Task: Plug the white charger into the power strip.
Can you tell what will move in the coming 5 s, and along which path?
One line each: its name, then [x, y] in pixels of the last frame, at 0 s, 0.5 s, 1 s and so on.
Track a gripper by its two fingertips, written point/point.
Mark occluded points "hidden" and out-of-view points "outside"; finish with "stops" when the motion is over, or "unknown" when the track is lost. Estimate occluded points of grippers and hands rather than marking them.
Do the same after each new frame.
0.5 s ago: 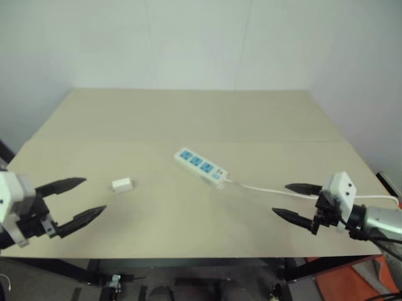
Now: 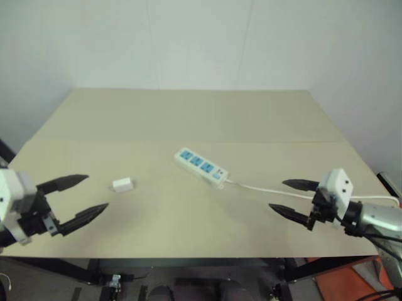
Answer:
white power strip with blue sockets: [201, 167] [199, 167] [196, 167] [192, 175] [184, 195] [178, 206] stops
white charger: [122, 185] [120, 186] [117, 187] [115, 188] [114, 188] [112, 189] [112, 189] [112, 189] [113, 189] [130, 170] [174, 125]
left gripper: [89, 176]/[109, 203] [98, 173]/[116, 201] [106, 171]/[122, 200] [112, 163]/[126, 192] [119, 146]/[129, 173] [124, 141]/[129, 166] [120, 158]/[126, 180] [116, 176]/[123, 193] [115, 184]/[121, 199] [133, 164]/[139, 174] [177, 114]/[184, 122]
right gripper: [281, 182]/[268, 204] [251, 175]/[239, 194] [221, 168]/[210, 184] [206, 172]/[196, 188] [202, 186]/[195, 208] [197, 194]/[193, 219] stops

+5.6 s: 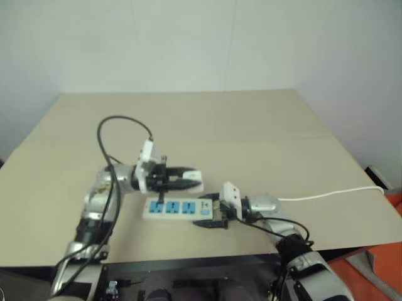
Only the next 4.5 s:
white power strip with blue sockets: [178, 209] [178, 209] [178, 209] [178, 209] [178, 209] [178, 209] [180, 209] [185, 210] [190, 210] [192, 211]
white charger: [193, 181] [193, 196] [192, 201] [190, 203] [188, 204] [188, 207] [191, 208] [196, 208] [201, 209] [203, 209]
left gripper: [197, 170]/[202, 182] [197, 186]/[201, 198] [197, 191]/[200, 203] [195, 193]/[198, 204] [194, 195]/[196, 207] [194, 198]/[196, 211] [184, 195]/[187, 209] [160, 184]/[164, 205] [136, 174]/[141, 200] [124, 174]/[129, 204]
right gripper: [197, 198]/[192, 222] [197, 198]/[192, 222] [197, 198]/[192, 222] [197, 198]/[192, 222] [197, 198]/[192, 222] [197, 198]/[192, 223] [207, 196]/[202, 222] [229, 194]/[225, 220] [251, 191]/[248, 218] [269, 191]/[265, 219]

